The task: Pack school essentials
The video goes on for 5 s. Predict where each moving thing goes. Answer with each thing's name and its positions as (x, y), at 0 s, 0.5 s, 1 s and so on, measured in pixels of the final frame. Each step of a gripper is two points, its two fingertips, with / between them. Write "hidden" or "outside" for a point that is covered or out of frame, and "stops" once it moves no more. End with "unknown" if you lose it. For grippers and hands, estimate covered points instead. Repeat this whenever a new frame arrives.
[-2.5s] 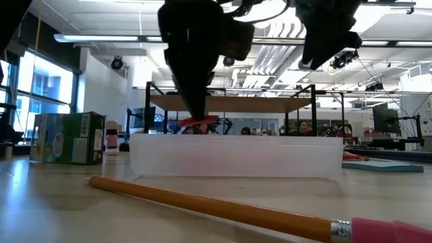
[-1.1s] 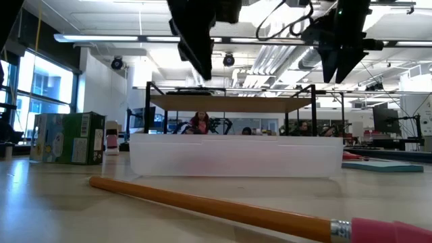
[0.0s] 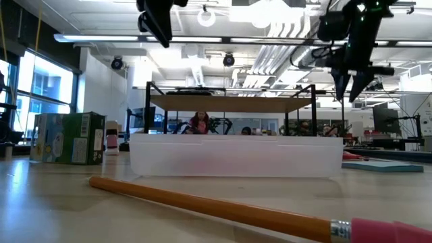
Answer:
red-handled scissors: (358, 157) (358, 157) (358, 157) (358, 157) (358, 157) (358, 157) (359, 157) (364, 154) (366, 137) (353, 101) (331, 61)
robot's left gripper: (166, 42)/(169, 35) (146, 75)/(149, 69) (143, 79)/(146, 73) stops
robot's right gripper: (339, 101)/(350, 102) (339, 117)/(350, 119) (338, 130)/(349, 133) (341, 144)/(353, 148) (342, 152)/(354, 156) (345, 158)/(355, 160) (354, 157)/(358, 158) (358, 158)/(359, 158) (360, 140)/(361, 140) (345, 91)/(345, 91) (323, 46)/(323, 46)

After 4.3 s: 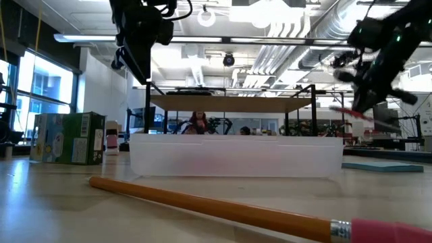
red-handled scissors: (362, 117) (340, 77) (317, 36) (283, 29) (251, 46) (231, 87) (223, 125) (223, 155) (226, 165) stops
robot's left gripper: (145, 79)/(148, 73) (145, 78)/(147, 73) (145, 78)/(147, 73) (145, 78)/(147, 73) (145, 78)/(147, 73) (145, 78)/(147, 73) (146, 78)/(148, 72) (145, 78)/(148, 73) (140, 67)/(139, 59) (128, 32)/(121, 15) (67, 24)/(45, 3)
robot's right gripper: (353, 115)/(353, 116) (334, 60)/(334, 61) (302, 38)/(302, 38) (261, 34)/(261, 34) (226, 49)/(226, 50) (207, 83)/(208, 83) (203, 100)/(205, 102) (199, 96)/(209, 105) (233, 41)/(239, 52) outside outside/(293, 12)

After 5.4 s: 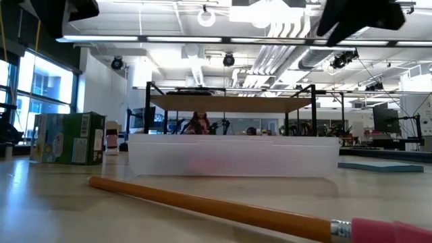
orange pencil with pink eraser cap: (263, 213) (263, 213) (263, 213) (263, 213) (263, 213) (263, 213) (263, 213) (260, 213) (255, 197) (248, 138) (233, 122)
robot's left gripper: (56, 24)/outside outside (188, 19)/outside (241, 16)/outside (238, 70)/(198, 40) (207, 161)/(145, 180) (184, 184)/(156, 196) (168, 195)/(160, 199) (161, 196)/(159, 197) (202, 115)/(201, 114) (221, 91)/(221, 91)
robot's right gripper: (321, 37)/(328, 46) (321, 37)/(330, 47) (321, 38)/(330, 48) (325, 41)/(334, 50) (327, 45)/(336, 53) (327, 45)/(336, 53) (326, 43)/(335, 52) stops

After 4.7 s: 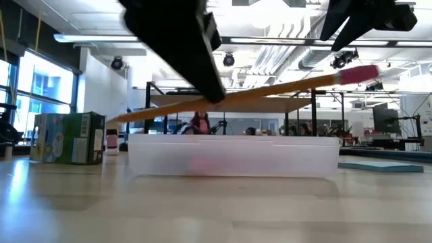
orange pencil with pink eraser cap: (244, 95) (226, 140) (223, 148) (223, 148) (223, 148) (223, 148) (223, 148) (228, 143) (241, 130) (238, 139) (233, 151)
robot's left gripper: (223, 83)/(222, 83) (215, 108)/(215, 107) (214, 110)/(214, 108) (184, 81)/(181, 75) (179, 115)/(168, 109) (175, 134)/(167, 133) (174, 135)/(172, 135) (175, 134)/(174, 134) (196, 123)/(195, 122) (196, 126)/(194, 124) (188, 123)/(184, 117)

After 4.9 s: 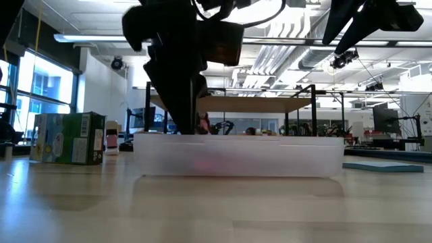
orange pencil with pink eraser cap: (233, 151) (233, 151) (233, 151) (233, 156) (226, 155) (226, 155) (226, 155) (234, 155) (239, 154) (245, 127) (248, 104)
robot's left gripper: (190, 127)/(186, 122) (175, 125)/(171, 123) (172, 125)/(168, 124) (166, 135)/(161, 134) (164, 133)/(158, 130) (191, 110)/(188, 104) (191, 121)/(187, 115) (192, 136)/(188, 131) (189, 144)/(187, 141) (190, 133)/(190, 131) (212, 96)/(213, 94)
robot's right gripper: (327, 46)/(337, 54) (327, 46)/(337, 54) (327, 46)/(337, 54) (327, 46)/(337, 54) (327, 46)/(337, 54) (327, 46)/(337, 54) (327, 46)/(337, 54) (328, 47)/(338, 54) (329, 48)/(340, 55) (333, 51)/(343, 57) (349, 45)/(358, 51)

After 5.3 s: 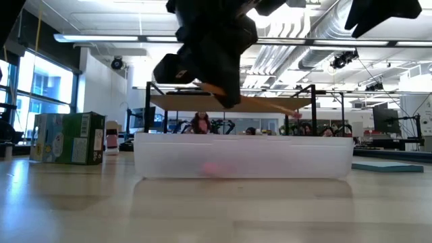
orange pencil with pink eraser cap: (246, 100) (233, 107) hidden hidden hidden hidden hidden hidden hidden hidden hidden
robot's left gripper: (231, 95)/(233, 93) (210, 101)/(213, 100) (205, 119)/(207, 118) (204, 121)/(211, 117) (196, 93)/(203, 87) (137, 71)/(138, 68) (99, 57)/(99, 56) (105, 10)/(105, 10) outside outside (69, 13)/(69, 13)
robot's right gripper: (348, 31)/(354, 37) (349, 25)/(354, 32) (349, 25)/(353, 32) (349, 25)/(353, 32) (349, 25)/(353, 32) (350, 24)/(355, 32) (353, 20)/(370, 39) (351, 23)/(380, 44) (348, 38)/(381, 55) (349, 40)/(384, 56) (354, 42)/(391, 57)

